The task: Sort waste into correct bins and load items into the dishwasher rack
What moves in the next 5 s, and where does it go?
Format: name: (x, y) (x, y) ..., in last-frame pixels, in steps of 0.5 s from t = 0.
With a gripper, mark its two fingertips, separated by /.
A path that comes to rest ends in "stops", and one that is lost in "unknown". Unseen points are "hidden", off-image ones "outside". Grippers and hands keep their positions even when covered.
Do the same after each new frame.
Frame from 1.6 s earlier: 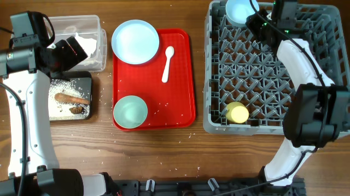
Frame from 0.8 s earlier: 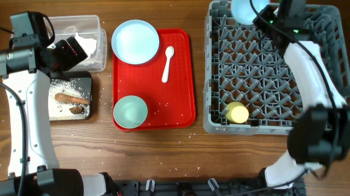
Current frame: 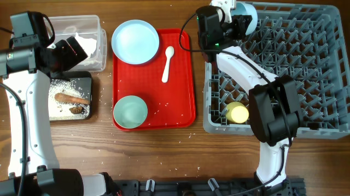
light blue bowl: (244, 19) (231, 24) (223, 30) (221, 35) (221, 35) (221, 35) (221, 35) (222, 34) (223, 32) stops
green bowl: (130, 112) (130, 112) (130, 112) (130, 112) (135, 108) (181, 81) (240, 54) (235, 57) (225, 62) (223, 64) (223, 64)
robot's right gripper: (251, 17)/(251, 17) (236, 21)/(240, 19) (211, 25)/(222, 19) (147, 74)/(160, 71) (144, 107)/(145, 107) (198, 74)/(199, 75) (262, 60)/(262, 60) (241, 55)/(243, 54) (221, 76)/(229, 67) (155, 40)/(176, 30) (146, 46)/(161, 46)

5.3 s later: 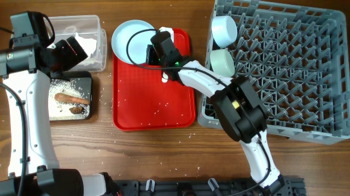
light blue plate: (135, 42) (138, 60) (169, 42) (269, 18) (258, 28) (256, 35) stops
robot's right gripper: (148, 50)/(160, 51) (160, 60)/(160, 60) (196, 40)/(196, 40) (295, 28)/(295, 28) (270, 27)/(276, 26) (223, 27)/(255, 24) (178, 88)/(202, 84) (182, 95)/(206, 92) (179, 95)/(201, 91) (175, 87)/(197, 83) (163, 53)/(180, 55)

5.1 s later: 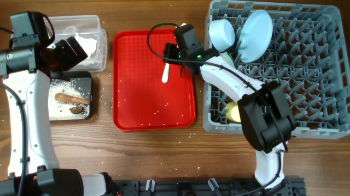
white plastic spoon: (167, 64) (167, 64) (167, 64) (167, 64) (168, 66) (170, 68) (181, 65) (207, 61) (244, 83) (248, 90) (247, 90)
robot's right gripper: (165, 51)/(179, 53) (166, 35)/(181, 37) (166, 50)/(178, 51) (164, 52)/(171, 54) (163, 49)/(167, 50) (162, 51)/(162, 51) (169, 54)/(169, 54) (208, 32)/(208, 32) (279, 52)/(284, 58) (258, 57)/(290, 66) (253, 80)/(290, 85)

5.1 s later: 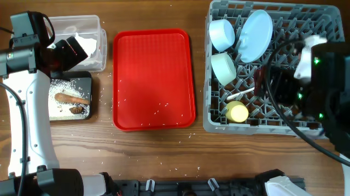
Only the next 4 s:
robot's left gripper: (54, 70)/(81, 53) (54, 70)/(81, 53) (54, 70)/(81, 53) (54, 70)/(81, 53) (47, 49)/(75, 32) (74, 93)/(104, 89) (90, 104)/(117, 103) stops
robot's right gripper: (256, 68)/(294, 73) (264, 77)/(298, 79) (246, 100)/(275, 98) stops

